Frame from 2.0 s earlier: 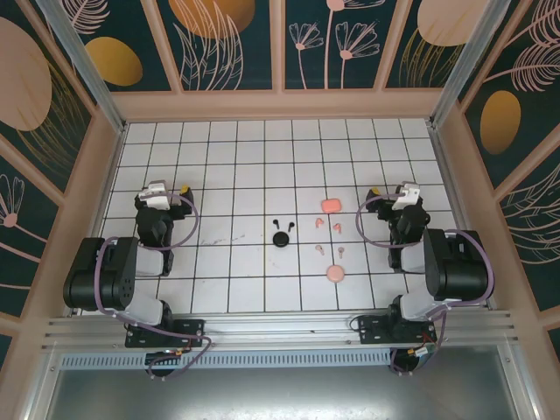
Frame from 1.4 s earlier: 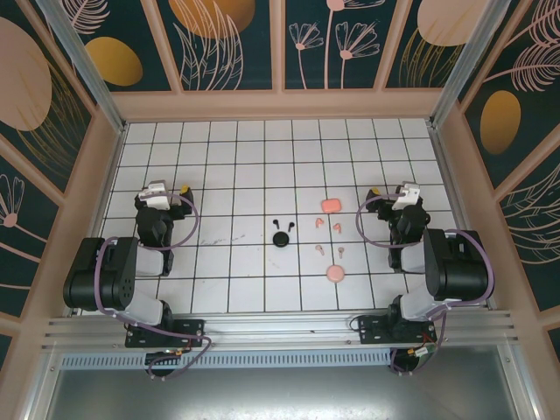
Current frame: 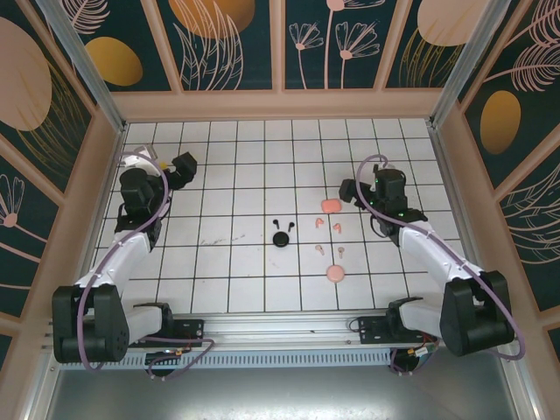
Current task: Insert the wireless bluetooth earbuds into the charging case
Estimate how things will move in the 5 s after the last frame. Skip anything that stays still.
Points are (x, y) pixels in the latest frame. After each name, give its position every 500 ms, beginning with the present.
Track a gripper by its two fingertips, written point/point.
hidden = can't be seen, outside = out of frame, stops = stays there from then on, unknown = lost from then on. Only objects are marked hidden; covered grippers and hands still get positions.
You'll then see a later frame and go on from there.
round black charging case: (281, 239) (281, 239) (281, 239) (281, 239) (281, 239) (281, 239) (281, 239) (281, 239) (281, 239) hidden (246, 184)
robot's left gripper: (166, 163)/(189, 154) (191, 193)/(211, 182) (183, 190)/(202, 173) (180, 195)/(199, 176) (181, 195)/(199, 176) (181, 193)/(199, 174) (182, 193)/(200, 174) (184, 193)/(201, 174) (192, 203)/(207, 184) (212, 202)/(222, 192) (228, 200)/(235, 195)
robot's right gripper: (347, 185)/(374, 193) (330, 197)/(357, 201) (293, 208)/(319, 210) (281, 224)/(307, 233) (271, 226)/(293, 234) (271, 234)/(291, 240) (272, 235)/(290, 241) (274, 236)/(290, 241) (270, 239)/(283, 242) (261, 185)/(272, 192) (245, 176)/(256, 184)

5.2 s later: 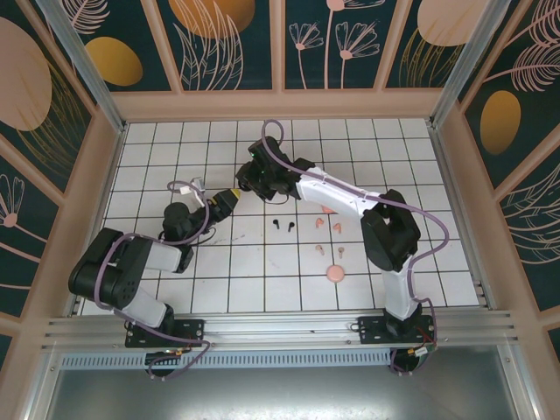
round black charging case: (246, 184) (245, 182) (245, 181) (245, 181) (246, 182) (255, 183) (263, 185) stops
robot's left gripper: (232, 196)/(239, 191) (238, 191)/(244, 188) (240, 188)/(244, 185) (242, 186)/(245, 184) (244, 186)/(245, 185) (253, 180)/(254, 180) (261, 188)/(262, 189) (260, 187)/(260, 187) stops
robot's right gripper: (242, 178)/(252, 186) (240, 179)/(250, 187) (239, 178)/(249, 186) (239, 178)/(249, 186) (240, 170)/(259, 186) (279, 171)/(299, 175) (269, 184)/(283, 180) (267, 187)/(276, 185) (282, 189)/(291, 189) (264, 177)/(273, 176) (268, 177)/(276, 177)

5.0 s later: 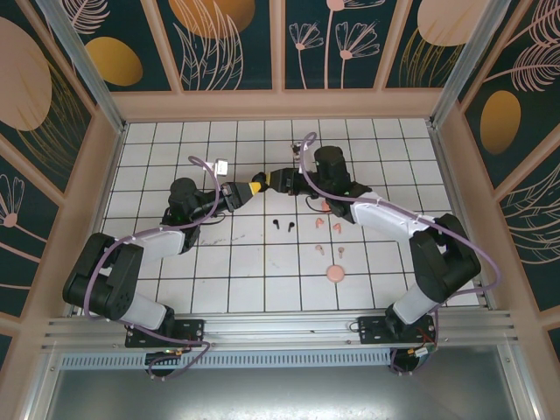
round black charging case: (260, 182) (260, 181) (263, 184) (263, 185) (262, 184) (261, 182) (263, 176) (273, 168) (273, 182) stops
robot's left gripper: (258, 185)/(258, 185) (257, 184)/(258, 184) (259, 187)/(260, 187) (260, 188)/(260, 188) (260, 188)/(260, 188) (259, 186)/(260, 187) (255, 183)/(262, 187) (252, 150)/(268, 159) (259, 173)/(267, 178) (264, 181)/(269, 185) (266, 182)/(269, 185)
robot's right gripper: (268, 177)/(276, 177) (274, 185)/(282, 186) (275, 186)/(280, 186) (272, 182)/(277, 182) (270, 185)/(273, 185) (268, 182)/(268, 182) (270, 176)/(270, 176) (280, 167)/(280, 167) (279, 180)/(280, 180) stops

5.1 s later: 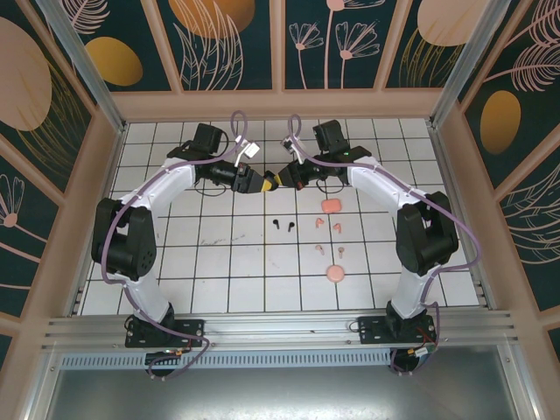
round black charging case: (270, 181) (266, 177) (261, 172) (251, 167) (215, 160) (194, 157) (191, 156) (194, 157) (196, 157) (199, 158) (201, 159)
robot's left gripper: (267, 183)/(270, 186) (270, 184)/(272, 186) (270, 183)/(272, 185) (253, 171)/(256, 174) (222, 165)/(227, 168) (195, 158)/(200, 159) (197, 158)/(202, 160) (200, 159)/(205, 161) (202, 160)/(207, 161) (205, 160)/(209, 162) (207, 161)/(212, 163)
robot's right gripper: (276, 179)/(276, 179) (275, 178)/(275, 178) (275, 175)/(282, 170) (293, 171)/(307, 168) (275, 215)/(290, 214) (270, 217)/(282, 216) (269, 222)/(280, 220) stops

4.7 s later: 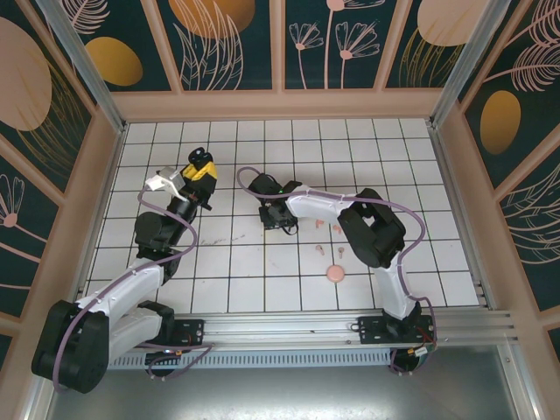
round black charging case: (200, 158) (202, 159) (204, 160) (213, 174) (225, 177) (237, 177) (242, 178) stops
robot's left gripper: (206, 161)/(211, 163) (208, 162)/(213, 164) (210, 163)/(215, 165) (216, 174)/(221, 177) (231, 193)/(235, 197) (243, 181)/(247, 186) (249, 181)/(252, 186) stops
robot's right gripper: (272, 222)/(280, 221) (272, 222)/(280, 221) (273, 221)/(278, 221) (273, 205)/(277, 205) (275, 162)/(279, 161) (258, 164)/(262, 162) (247, 168)/(250, 166) (243, 169)/(246, 167) (242, 170)/(244, 169) (245, 176)/(247, 174) (241, 182)/(253, 172)

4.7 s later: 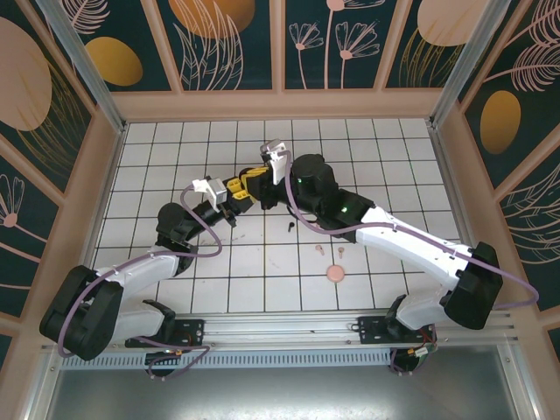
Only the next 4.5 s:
round black charging case: (247, 178) (240, 177) (234, 176) (227, 176) (224, 178) (224, 178) (223, 178) (223, 178) (227, 180) (237, 182)
robot's left gripper: (253, 181)/(256, 186) (251, 179)/(254, 184) (239, 178)/(243, 183) (231, 178)/(236, 182) (229, 180)/(234, 184) (229, 180)/(233, 184) (229, 180)/(233, 184) (229, 180)/(233, 184) (229, 181)/(234, 186) (241, 185)/(245, 190)
robot's right gripper: (245, 177)/(248, 175) (247, 165)/(266, 156) (297, 161)/(315, 166) (291, 214)/(304, 217) (288, 217)/(299, 220) (288, 220)/(298, 222) (287, 220)/(295, 222) (286, 222)/(292, 224) (287, 213)/(291, 214) (284, 152)/(288, 153)

